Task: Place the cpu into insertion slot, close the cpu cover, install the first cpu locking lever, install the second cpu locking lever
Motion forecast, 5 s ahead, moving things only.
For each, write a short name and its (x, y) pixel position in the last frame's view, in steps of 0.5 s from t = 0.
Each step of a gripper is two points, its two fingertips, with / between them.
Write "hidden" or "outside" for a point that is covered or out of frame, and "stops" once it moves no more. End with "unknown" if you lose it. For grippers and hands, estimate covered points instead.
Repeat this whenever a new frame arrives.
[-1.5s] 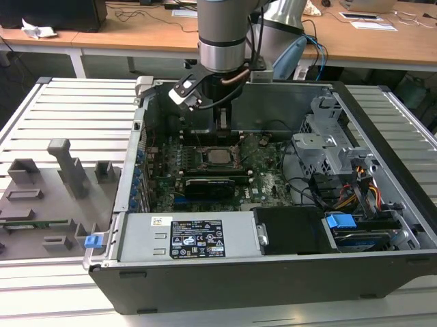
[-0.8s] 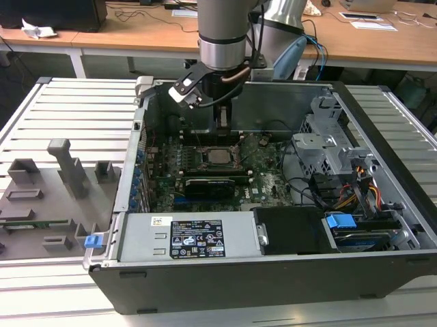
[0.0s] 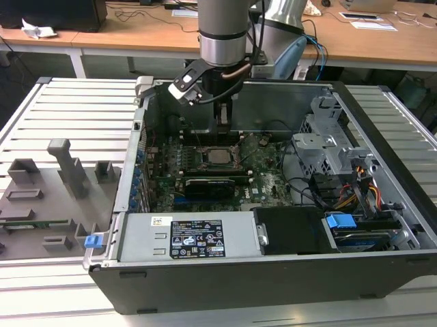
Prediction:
gripper: (222, 140)/(222, 140) (222, 139)/(222, 138) (223, 138)/(223, 138) (226, 138)/(226, 138) (232, 138)/(232, 137) (236, 137)/(236, 137) (242, 137)/(242, 137) (251, 138)/(251, 138) (254, 138)/(254, 138) (258, 138)/(258, 138) (260, 138)/(260, 138)

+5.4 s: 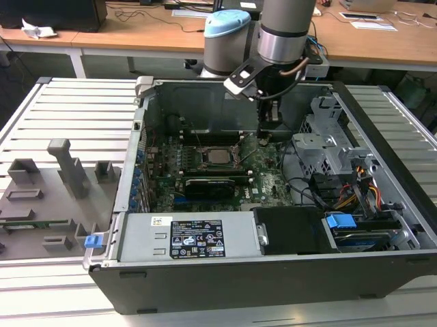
metal CPU socket cover: (246, 149) (246, 149) (245, 148) (244, 148) (242, 147) (242, 147) (240, 147) (238, 146) (236, 146) (233, 147) (222, 154)
gripper: (262, 138)/(262, 138) (264, 138)/(264, 138) (266, 138)/(266, 138) (262, 142)/(262, 142) (258, 142)/(258, 142) (257, 142)/(257, 142) (254, 142)/(254, 142) (250, 142)/(250, 142) (248, 143)/(247, 142) (245, 144)/(245, 144) (241, 145)/(241, 145)

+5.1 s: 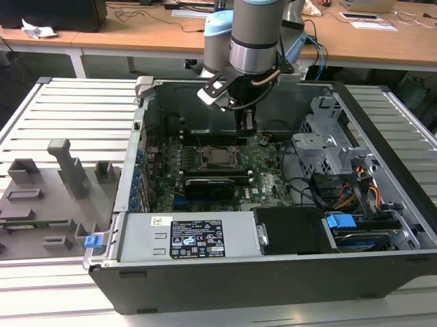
gripper: (240, 145)/(240, 145) (236, 146)/(236, 146) (232, 148)/(232, 148) (231, 150)/(231, 150) (228, 152)/(228, 152) (224, 153)/(224, 153) (221, 156)/(221, 156) (218, 157)/(218, 156) (213, 157)/(213, 157) stops

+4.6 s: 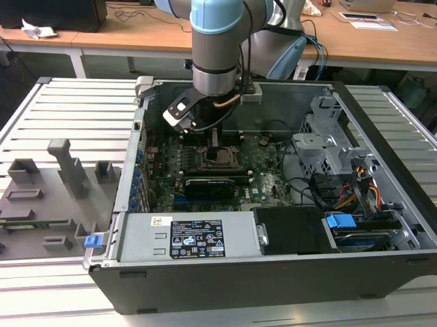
gripper: (212, 159)/(212, 158) (212, 159)/(212, 159) (213, 157)/(213, 157) (217, 157)/(217, 157) (219, 157)/(219, 157) (221, 157)/(221, 157) (222, 157)/(222, 157) (223, 151)/(223, 151) (224, 142)/(224, 141) (224, 137)/(224, 137) (224, 137)/(224, 137)

